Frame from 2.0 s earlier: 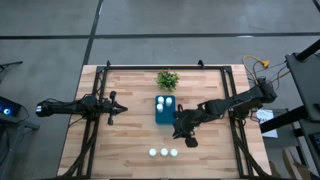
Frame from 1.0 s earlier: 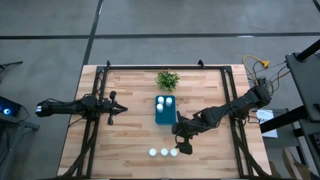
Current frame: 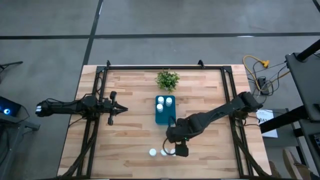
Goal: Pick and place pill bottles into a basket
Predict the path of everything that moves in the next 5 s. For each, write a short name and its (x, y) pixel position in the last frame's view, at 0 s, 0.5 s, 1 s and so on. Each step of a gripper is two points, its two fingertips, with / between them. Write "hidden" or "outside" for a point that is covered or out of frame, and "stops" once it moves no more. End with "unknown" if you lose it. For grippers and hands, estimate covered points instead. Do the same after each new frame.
white pill bottle: (174, 152) hidden hidden hidden hidden hidden hidden hidden hidden (173, 112) (173, 100)
robot's right gripper: (177, 147)/(177, 137) (175, 151)/(175, 141) (175, 156)/(174, 145) (175, 156)/(174, 145) (174, 157)/(172, 146) (173, 158)/(172, 148) (173, 156)/(172, 150) (174, 152)/(174, 147) (174, 133)/(175, 128) (176, 117)/(176, 112) (175, 101)/(176, 97)

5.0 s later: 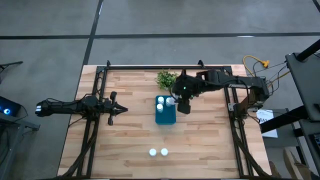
white pill bottle: (173, 100) (175, 93) (171, 97) (169, 101) (168, 103) (170, 106) stops
robot's right gripper: (175, 101)/(176, 97) (178, 95)/(178, 90) (174, 97)/(174, 93) (170, 102)/(171, 98) (169, 105)/(169, 100) (171, 107)/(171, 103) stops

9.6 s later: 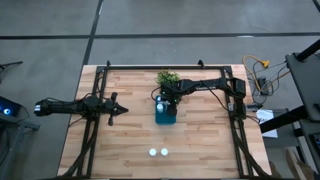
robot's right gripper: (168, 109)/(169, 105) (169, 110)/(170, 105) (169, 110)/(169, 105) (169, 110)/(169, 105) (168, 109)/(169, 103) (169, 110)/(170, 102) (169, 108)/(171, 100) (172, 121)/(171, 113) (171, 122)/(171, 117) (182, 113)/(182, 113) (187, 101)/(187, 101)

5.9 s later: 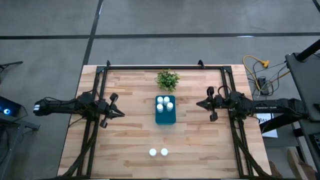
robot's left gripper: (125, 115)/(125, 115) (127, 113)/(127, 114) (133, 112)/(133, 113) (139, 125)/(139, 125) (143, 134)/(143, 134) (148, 133)/(145, 139) (153, 134)/(150, 142) (154, 144)/(150, 152) (155, 147)/(151, 154) (157, 149)/(153, 157) (157, 150)/(153, 157)
robot's right gripper: (196, 103)/(196, 103) (198, 102)/(198, 102) (201, 101)/(201, 101) stops

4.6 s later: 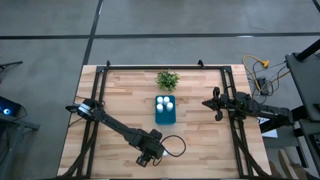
robot's left gripper: (157, 149)/(153, 157) (158, 150)/(154, 158) (157, 151)/(154, 157) (156, 150)/(154, 154) (161, 132)/(159, 138) (164, 114)/(162, 119) (164, 113)/(162, 118) (164, 114)/(162, 118) (164, 116)/(162, 121) stops

